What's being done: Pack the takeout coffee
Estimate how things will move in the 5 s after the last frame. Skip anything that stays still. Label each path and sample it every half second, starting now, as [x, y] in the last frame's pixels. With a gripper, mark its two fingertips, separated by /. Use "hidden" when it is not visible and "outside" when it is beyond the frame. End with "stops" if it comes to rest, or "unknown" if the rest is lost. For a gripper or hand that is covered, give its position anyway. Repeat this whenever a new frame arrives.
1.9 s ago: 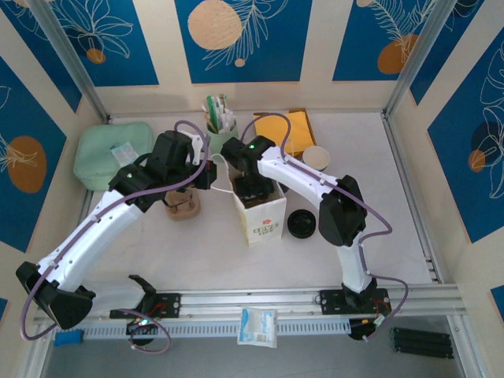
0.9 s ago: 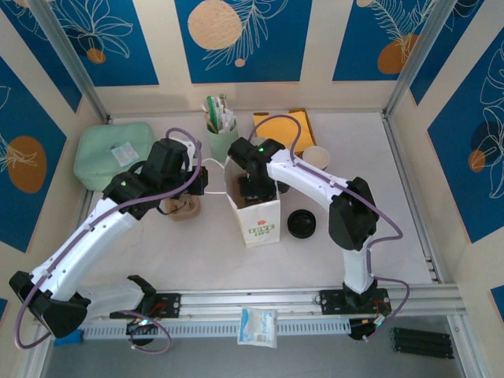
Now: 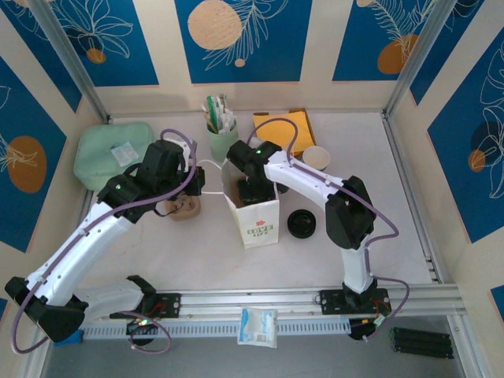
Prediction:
robot's left gripper: [202, 175]/[202, 175] [208, 176]/[208, 176] [208, 175]/[209, 175] [207, 176]/[207, 176] [205, 176]/[209, 176] [204, 175]/[213, 176] [202, 175]/[216, 176] [199, 172]/[218, 173] [198, 169]/[220, 171] [196, 165]/[221, 168] [193, 159]/[222, 164]
robot's right gripper: [253, 203]/[258, 202] [252, 206]/[257, 205] [248, 206]/[260, 204] [241, 197]/[255, 195] [233, 188]/[248, 186] [232, 182]/[248, 179] [232, 184]/[249, 180] [232, 183]/[250, 178] [235, 180]/[254, 176] [235, 179]/[260, 173] [239, 174]/[266, 168]

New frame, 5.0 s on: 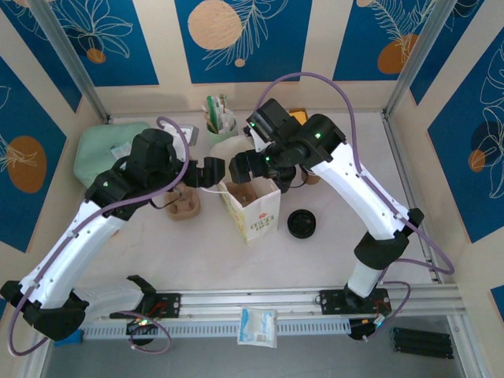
robot's left gripper: [193, 159]/[222, 164] [195, 150]/[225, 156] [198, 155]/[228, 161] [193, 164]/[214, 168] [194, 161]/[198, 162] [186, 161]/[190, 161] stops
robot's right gripper: [239, 175]/[266, 168] [279, 147]/[306, 148] [302, 158]/[323, 165] [297, 165]/[317, 170] [289, 167]/[309, 171] [276, 163]/[302, 162] [271, 151]/[301, 147] [276, 144]/[305, 145] [271, 158]/[296, 155] [274, 167]/[297, 162] [273, 169]/[296, 164]

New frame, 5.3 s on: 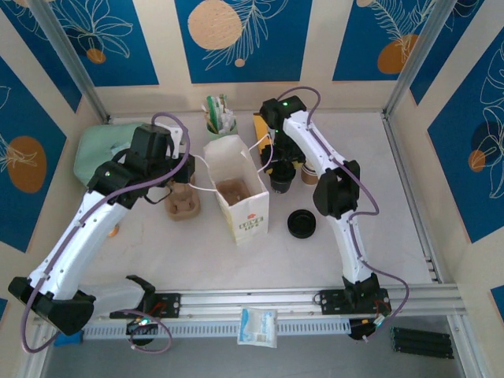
black lidded coffee cup: [282, 176] [282, 176] [282, 176] [282, 176] [282, 174] [283, 167] [285, 158] [290, 147] [290, 135] [290, 122] [266, 133]
robot's right gripper: [273, 172]/[295, 167] [274, 173]/[294, 168] [275, 172]/[293, 168] [275, 172]/[292, 168] [275, 172]/[292, 167] [276, 165]/[294, 160] [278, 158]/[297, 153] [286, 147]/[306, 143] [296, 128]/[318, 126] [303, 121]/[327, 120] [262, 136]/[284, 132]

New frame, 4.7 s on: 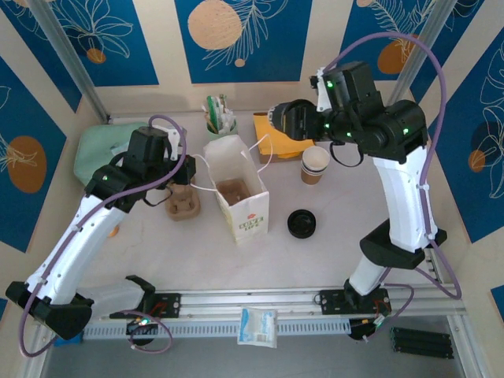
black lidded coffee cup: [291, 117] [249, 144] [230, 164] [230, 170] [231, 176] [233, 183] [234, 187] [235, 189] [237, 194] stops
robot's right gripper: [292, 122]/[316, 121] [245, 146]/[266, 141] [228, 168]/[249, 162] [224, 172]/[244, 166] [226, 179]/[246, 173] [227, 185]/[247, 179] [228, 187]/[247, 181] [229, 191]/[248, 184] [230, 197]/[248, 190] stops

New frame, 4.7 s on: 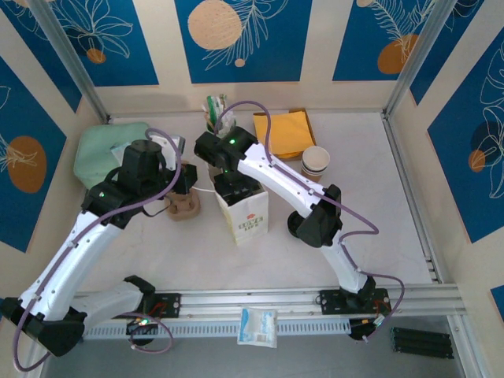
black lidded coffee cup: [237, 195] [239, 196] [241, 198] [242, 199] [241, 199] [241, 199] [241, 202] [242, 205] stops
robot's right gripper: [231, 197]/[249, 190] [233, 200]/[251, 193] [236, 204]/[253, 197] [237, 205]/[254, 197] [237, 205]/[255, 198] [236, 204]/[254, 198] [238, 210]/[256, 204] [240, 215]/[258, 209] stops

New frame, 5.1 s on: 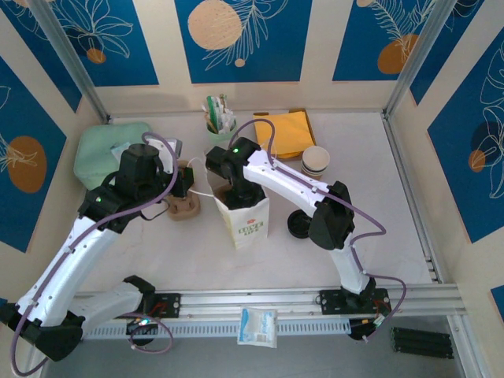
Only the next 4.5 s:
white paper bag: [239, 196] [238, 194] [237, 194] [237, 194] [237, 193] [234, 193] [230, 194] stops
black lidded coffee cup: [243, 207] [237, 194] [232, 181] [233, 169] [248, 145] [279, 131] [304, 157] [291, 180] [285, 189] [284, 190]
robot's left gripper: [190, 172]/[192, 172] [191, 172]/[192, 172] [190, 172]/[191, 172] [190, 172]/[191, 172] [190, 173]/[190, 173] [185, 170]/[186, 170] [178, 169]/[179, 169] stops
robot's right gripper: [241, 218]/[259, 213] [234, 203]/[253, 198] [225, 183]/[245, 179] [228, 176]/[248, 173] [243, 155]/[264, 154] [286, 137]/[306, 141] [306, 163]/[325, 170] [288, 183]/[307, 186] [280, 189]/[297, 188] [280, 191]/[297, 189]

